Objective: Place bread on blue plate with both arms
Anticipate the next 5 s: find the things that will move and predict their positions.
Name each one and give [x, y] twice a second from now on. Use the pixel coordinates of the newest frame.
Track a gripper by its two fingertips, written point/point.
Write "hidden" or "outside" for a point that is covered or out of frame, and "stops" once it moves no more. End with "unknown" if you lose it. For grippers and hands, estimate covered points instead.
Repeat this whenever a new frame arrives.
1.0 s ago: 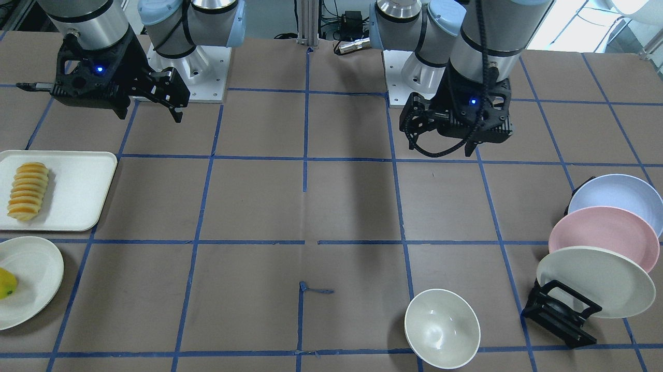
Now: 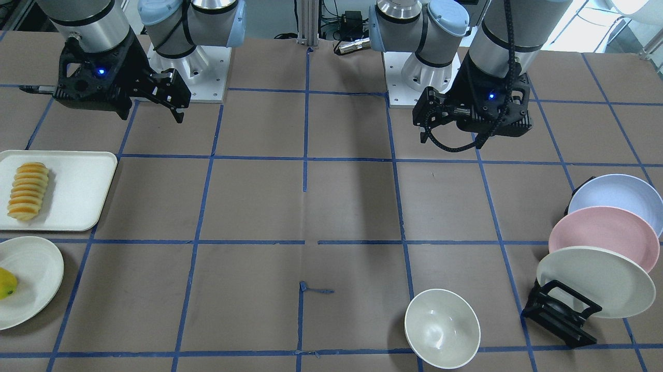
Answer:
ridged golden bread: [28, 191] [28, 191] [28, 191] [28, 191] [28, 191] [28, 191] [28, 191] [28, 191] [21, 187] [15, 179] [29, 172]
blue plate: [616, 207] [616, 207] [616, 207] [616, 207] [616, 207] [616, 207] [616, 207] [615, 203] [618, 191] [603, 156] [542, 141]
robot's left gripper: [474, 145]/[425, 140] [509, 145]/[458, 144] [607, 150]/[560, 154] [662, 149]/[629, 163] outside/[649, 195] outside/[641, 200] [654, 184]/[639, 196] [646, 189]/[646, 189] [660, 176]/[660, 176] [646, 136]/[646, 136] [581, 117]/[581, 117]
robot's right gripper: [180, 119]/[130, 116] [170, 124]/[122, 122] [94, 147]/[48, 145] [38, 178]/outside [23, 194]/outside [37, 194]/outside [50, 190]/[13, 191] [49, 192]/[18, 192] [29, 187]/[21, 187] [22, 180]/[13, 180] [33, 177]/[26, 178]

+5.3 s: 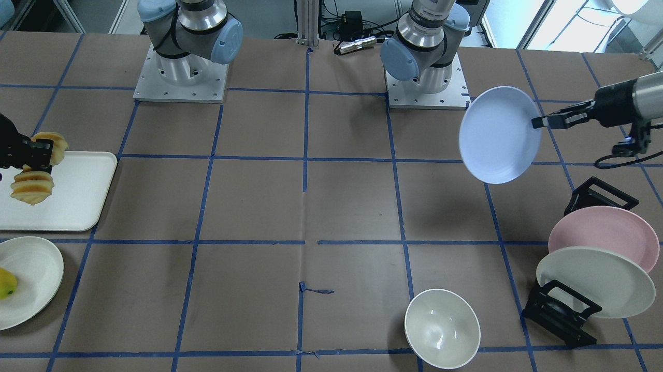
ridged golden bread: [39, 168] [104, 162] [155, 162] [182, 175] [225, 196] [267, 217] [294, 229] stops
blue plate: [500, 135] [410, 177] [340, 211] [314, 227] [312, 229] [309, 232] stops
robot's left gripper: [533, 124]/[533, 124] [451, 166]/[451, 166] [379, 207]/[379, 207] [351, 222]/[351, 222] [347, 230]/[347, 230] [378, 225]/[350, 226] [407, 170]/[366, 172] [442, 127]/[397, 132] [448, 129]/[402, 135] [441, 135]/[395, 135] [442, 137]/[396, 137]
robot's right gripper: [50, 171]/[43, 171] [114, 164]/[107, 164] [168, 162]/[161, 162] [192, 180]/[185, 179] [235, 209]/[229, 208] [273, 228]/[267, 227] [301, 231]/[295, 230] [309, 226]/[303, 225] [322, 225]/[292, 220] [319, 229]/[281, 224] [250, 208]/[206, 204]

